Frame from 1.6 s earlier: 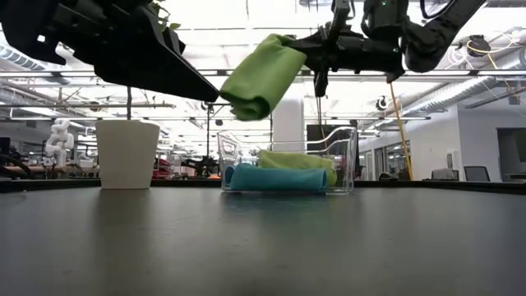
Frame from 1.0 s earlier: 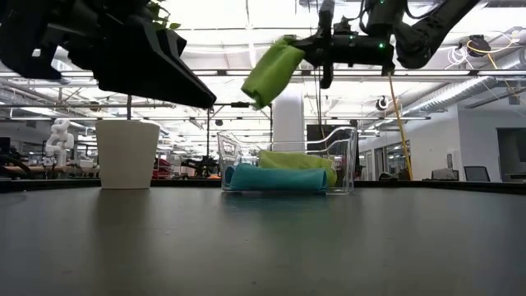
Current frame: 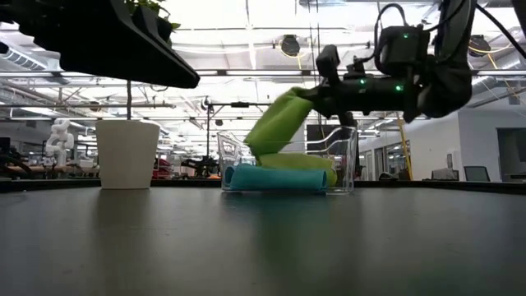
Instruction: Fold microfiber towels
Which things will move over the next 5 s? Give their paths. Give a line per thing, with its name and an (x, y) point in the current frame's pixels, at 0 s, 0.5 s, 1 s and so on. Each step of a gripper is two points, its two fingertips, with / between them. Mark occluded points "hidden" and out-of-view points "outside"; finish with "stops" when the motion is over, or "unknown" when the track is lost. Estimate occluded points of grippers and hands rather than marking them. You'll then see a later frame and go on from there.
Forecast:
rolled green microfiber towel: (279, 126) (283, 128) (287, 131) (292, 133) (302, 143) (313, 152) stops
clear plastic bin: (288, 163) (292, 163) (296, 163) (301, 163) stops
rolled teal microfiber towel: (275, 178) (280, 179) (285, 179) (289, 179) stops
rolled yellow-green microfiber towel: (297, 169) (302, 170) (307, 170) (312, 171) stops
left gripper: (195, 86)/(199, 78) (197, 82)/(201, 75) (199, 79)/(203, 72) (201, 76)/(205, 69) (204, 81)/(209, 73) (208, 85)/(213, 77) outside outside outside outside outside
right gripper: (297, 93)/(300, 99) (299, 94)/(305, 105) (301, 96)/(311, 110) (302, 97)/(316, 115) (305, 74)/(314, 91) (307, 50)/(311, 67) outside outside outside outside (452, 23)/(469, 62)

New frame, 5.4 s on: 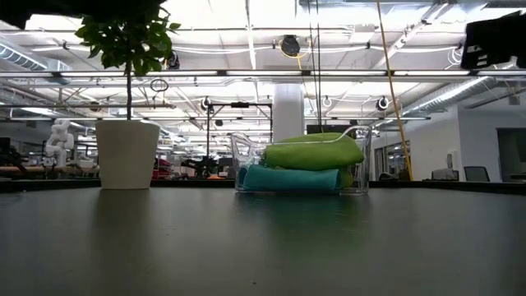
left gripper: (153, 10)/(161, 2) (150, 26)/(157, 19) (148, 43)/(152, 37) (137, 53)/(141, 43) (123, 61)/(129, 47) (112, 73)/(119, 55) (108, 96)/(118, 79) (109, 102)/(117, 83) (107, 108)/(127, 96) stops
right gripper: (467, 26)/(462, 66) (435, 46)/(445, 81) (403, 67)/(429, 96) (396, 72)/(425, 101) (396, 75)/(423, 103) (396, 79)/(423, 107) (395, 90)/(423, 116) (393, 92)/(420, 115) (392, 87)/(419, 111) (392, 89)/(420, 114) (392, 88)/(422, 118)

